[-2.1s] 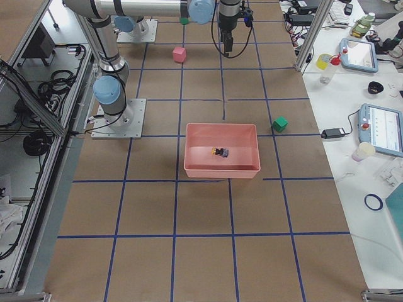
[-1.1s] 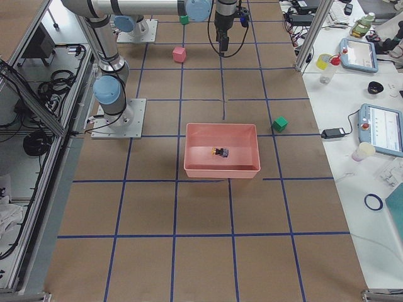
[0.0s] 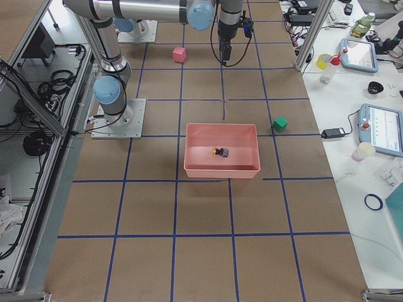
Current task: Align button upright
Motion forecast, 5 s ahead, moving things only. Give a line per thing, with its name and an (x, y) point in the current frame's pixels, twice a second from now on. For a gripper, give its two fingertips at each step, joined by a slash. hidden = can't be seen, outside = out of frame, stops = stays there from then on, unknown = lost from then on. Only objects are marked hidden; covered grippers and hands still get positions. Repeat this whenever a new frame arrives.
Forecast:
yellow-capped push button: (220, 152) (220, 152) (220, 152) (220, 152) (220, 152) (220, 152) (220, 152) (221, 151) (221, 149) (221, 148) (229, 114)
robot's right gripper: (221, 49)/(223, 62) (228, 73)/(227, 86) (233, 92)/(234, 106) (236, 117)/(237, 133) (232, 133)/(232, 148) (229, 141)/(228, 156) (228, 145)/(227, 160) (224, 147)/(223, 161) (221, 151)/(220, 158) (223, 143)/(222, 150) (232, 119)/(232, 127)

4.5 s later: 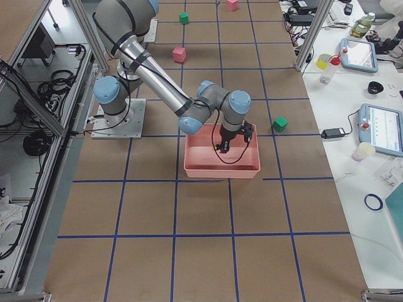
yellow-capped push button: (221, 148) (230, 112) (238, 78) (241, 64) (240, 64) stops
robot's left gripper: outside outside outside outside outside outside outside outside outside outside/(214, 8) (222, 21)/(222, 29)
robot's right gripper: (224, 142)/(223, 149) (233, 117)/(233, 124) (240, 77)/(240, 83) (242, 63)/(243, 68) (241, 62)/(241, 67) (239, 61)/(239, 66) (238, 61)/(238, 67) (238, 51)/(240, 62) (235, 47)/(237, 59) (226, 42)/(229, 54) (222, 40)/(225, 53)

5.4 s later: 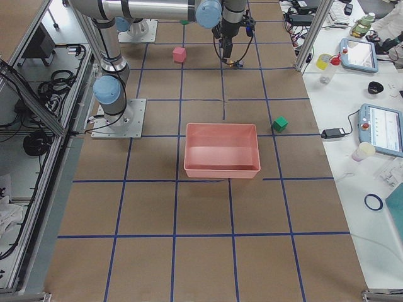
yellow-capped push button: (237, 64) (237, 64) (237, 64) (237, 64) (237, 64) (237, 63) (239, 59) (241, 56) (234, 56) (229, 57) (226, 58)
robot's left gripper: (223, 32)/(223, 40) (222, 46)/(223, 55) (225, 57)/(226, 66) (229, 59)/(229, 68) (230, 59)/(231, 68) (232, 61)/(232, 67) (232, 62)/(233, 66) (236, 57)/(237, 61) (231, 54)/(233, 57) (219, 57)/(223, 58) (218, 52)/(224, 53)
robot's right gripper: (223, 48)/(224, 60) (218, 50)/(218, 62) (213, 51)/(214, 63) (211, 49)/(212, 61) stops

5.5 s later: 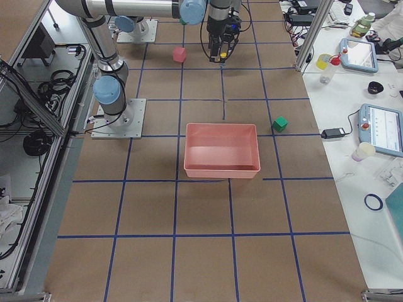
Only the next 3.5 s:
robot's left gripper: (220, 55)/(227, 56) (221, 58)/(227, 59) (218, 55)/(230, 58) (219, 46)/(233, 48) (214, 26)/(228, 27) (211, 6)/(219, 8) outside outside

